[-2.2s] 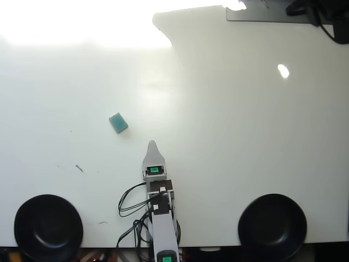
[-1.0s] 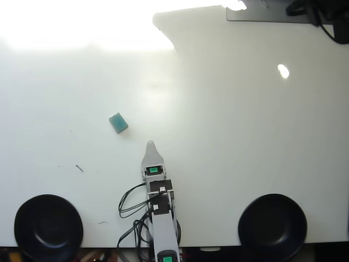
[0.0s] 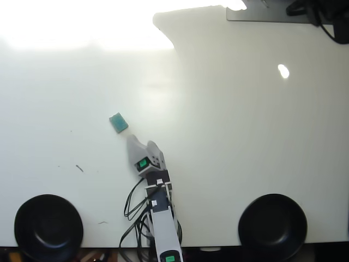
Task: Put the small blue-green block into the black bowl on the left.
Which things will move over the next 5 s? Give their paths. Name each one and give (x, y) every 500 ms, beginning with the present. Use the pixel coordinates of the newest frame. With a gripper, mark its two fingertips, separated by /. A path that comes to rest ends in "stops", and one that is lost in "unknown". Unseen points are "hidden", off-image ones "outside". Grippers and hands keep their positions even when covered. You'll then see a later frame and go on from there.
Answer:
small blue-green block: (118, 123) (118, 123) (118, 123) (118, 123) (119, 122) (110, 124) (84, 142) (60, 185) (48, 219) (46, 227) (47, 228)
gripper: (131, 125)/(144, 137) (104, 131)/(127, 132) (103, 124)/(128, 123) (100, 118)/(124, 116) (113, 118)/(126, 117) (101, 123)/(112, 121) (70, 142)/(79, 138) (50, 189)/(58, 181) (35, 237)/(41, 228) (29, 242)/(35, 234) (36, 242)/(40, 231)

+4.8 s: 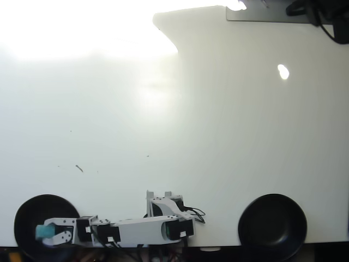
small blue-green block: (45, 231) (50, 224) (53, 217) stops
gripper: (34, 242)/(39, 232) (36, 243)/(40, 231) (32, 241)/(40, 224) (39, 198)/(53, 190) (84, 140)/(96, 145) (136, 125)/(139, 137) (156, 132)/(155, 144) (158, 135)/(156, 151) stops

